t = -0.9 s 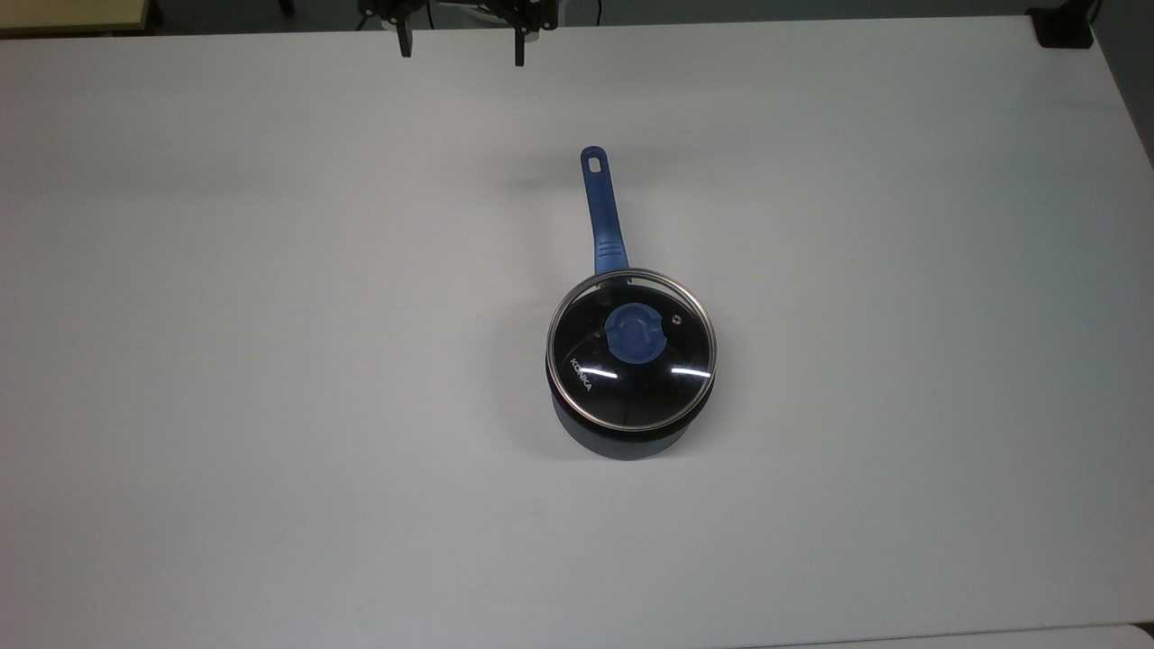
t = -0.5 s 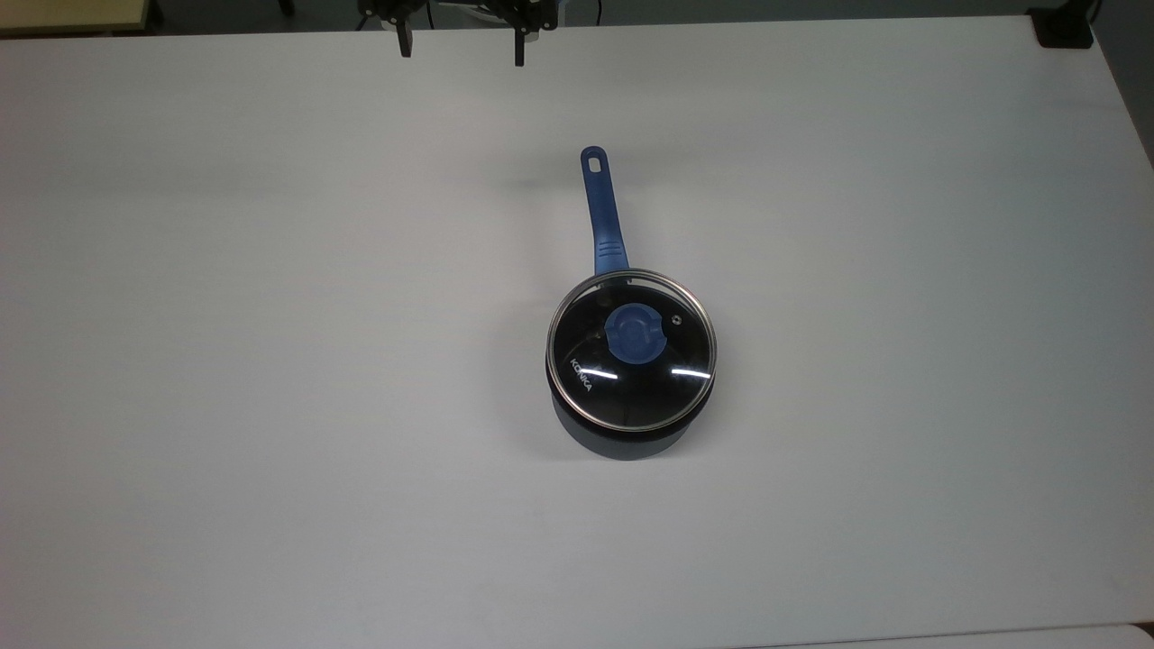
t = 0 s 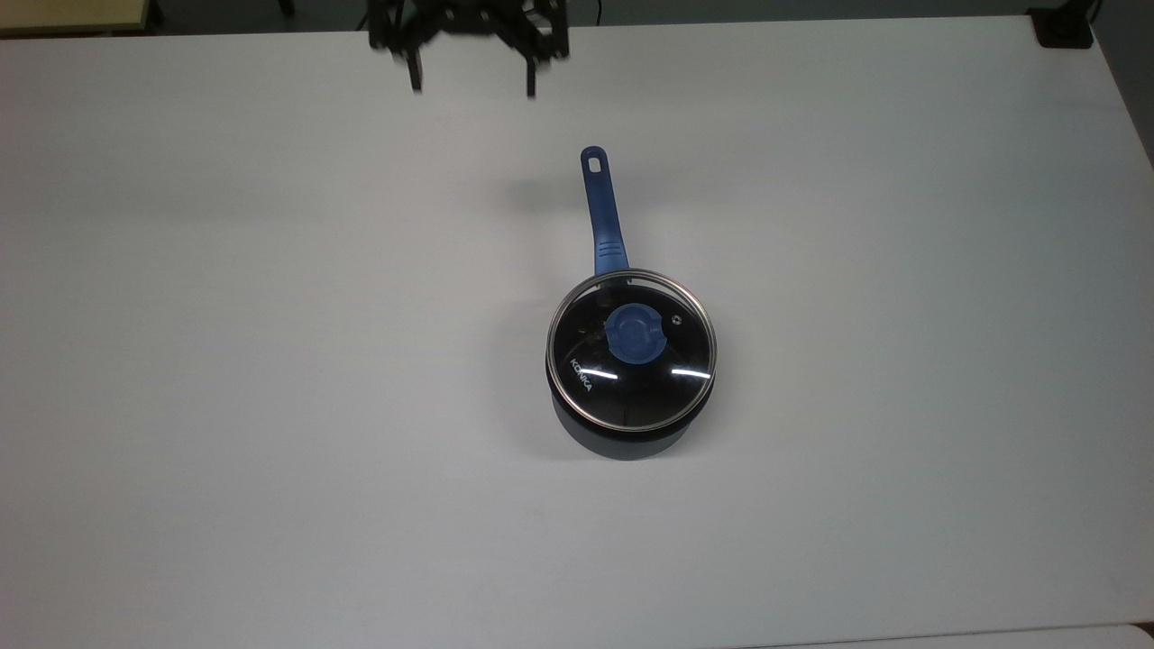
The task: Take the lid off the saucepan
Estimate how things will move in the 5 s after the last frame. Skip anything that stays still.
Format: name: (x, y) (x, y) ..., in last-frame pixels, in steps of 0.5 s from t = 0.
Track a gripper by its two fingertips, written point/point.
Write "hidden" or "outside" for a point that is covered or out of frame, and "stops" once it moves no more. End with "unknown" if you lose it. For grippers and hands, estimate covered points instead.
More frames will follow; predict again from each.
glass lid with blue knob: (631, 350) (631, 350) (631, 350) (631, 350) (626, 353) (580, 338) (461, 266) (455, 228) (475, 240) stops
gripper: (423, 86)/(526, 92) (540, 241)/(636, 234) (592, 326)/(683, 322) (588, 339)/(671, 336) (602, 352)/(662, 348) (565, 348)/(626, 344) (415, 251)/(474, 247) (437, 226)/(487, 221) (452, 237)/(500, 231) (434, 224)/(508, 215) (387, 159)/(475, 155)

